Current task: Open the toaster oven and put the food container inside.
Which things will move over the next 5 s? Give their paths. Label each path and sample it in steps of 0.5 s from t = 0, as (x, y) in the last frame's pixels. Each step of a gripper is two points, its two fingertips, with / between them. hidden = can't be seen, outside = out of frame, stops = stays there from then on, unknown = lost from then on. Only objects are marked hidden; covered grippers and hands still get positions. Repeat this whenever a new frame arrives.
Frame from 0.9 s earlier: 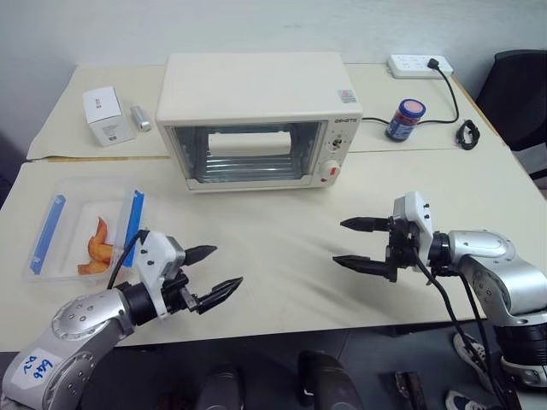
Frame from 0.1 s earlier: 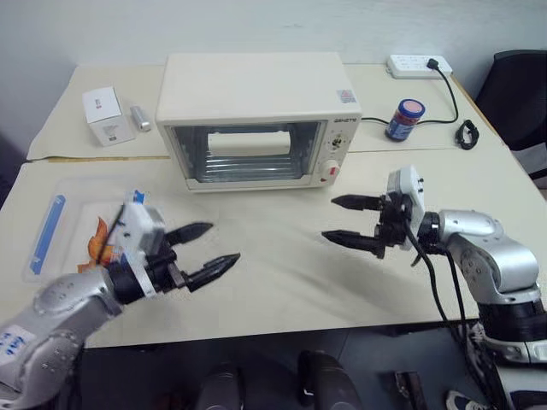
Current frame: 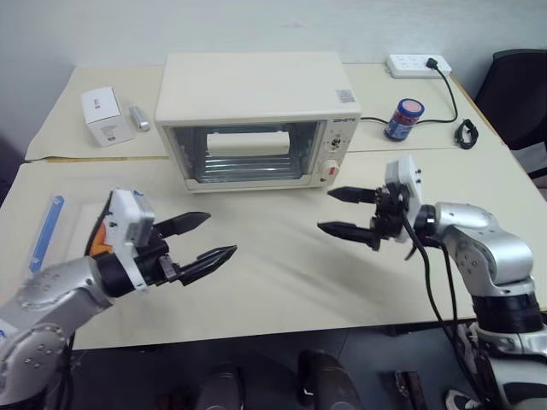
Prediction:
glass toaster oven door: (246, 153) (246, 153) (246, 178) (245, 190) (256, 213) (256, 221) stops
clear food container with blue latches: (85, 229) (85, 229) (85, 229) (77, 232) (87, 227) (87, 227) (97, 224) (102, 223) (97, 226) (121, 224) (180, 216)
left gripper: (210, 215)/(237, 247) (172, 176)/(195, 214) (165, 152)/(184, 175) (206, 169)/(208, 178) (227, 208)/(228, 217) (223, 221)/(228, 234) (115, 235)/(120, 244) (53, 250)/(57, 257) (69, 265)/(71, 272) (91, 265)/(92, 269) (143, 234)/(144, 238)
right gripper: (327, 193)/(317, 225) (283, 154)/(266, 182) (277, 183)/(270, 223) (275, 198)/(267, 236) (353, 230)/(345, 270) (356, 180)/(349, 223) (324, 181)/(327, 221) (307, 182)/(315, 222) (319, 182)/(324, 224) (330, 187)/(331, 228) (344, 196)/(341, 235)

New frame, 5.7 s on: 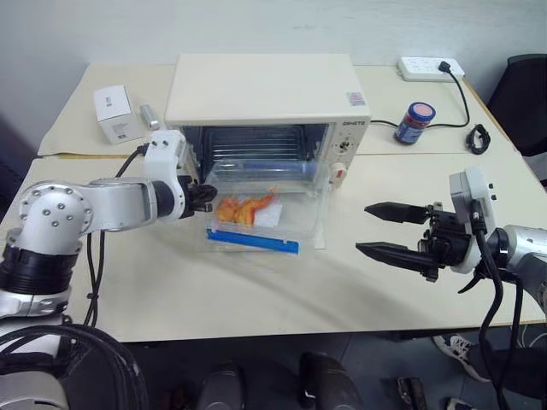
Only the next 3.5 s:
glass toaster oven door: (259, 223) (258, 223) (255, 222) (254, 222) (249, 221) (245, 221) (245, 204) (243, 161)
clear food container with blue latches: (264, 204) (245, 205) (242, 205) (244, 194) (246, 156) (241, 150) stops
left gripper: (216, 190)/(215, 195) (195, 181)/(194, 186) (196, 214)/(196, 218) (201, 255)/(201, 257) (220, 194)/(220, 197) (192, 178)/(198, 195) (162, 169)/(176, 208) (144, 159)/(162, 199)
right gripper: (364, 208)/(356, 245) (360, 213)/(351, 249) (336, 240)/(334, 267) (278, 241)/(278, 244) (283, 196)/(283, 199) (305, 223)/(305, 226) (336, 236)/(333, 245) (375, 165)/(365, 187)

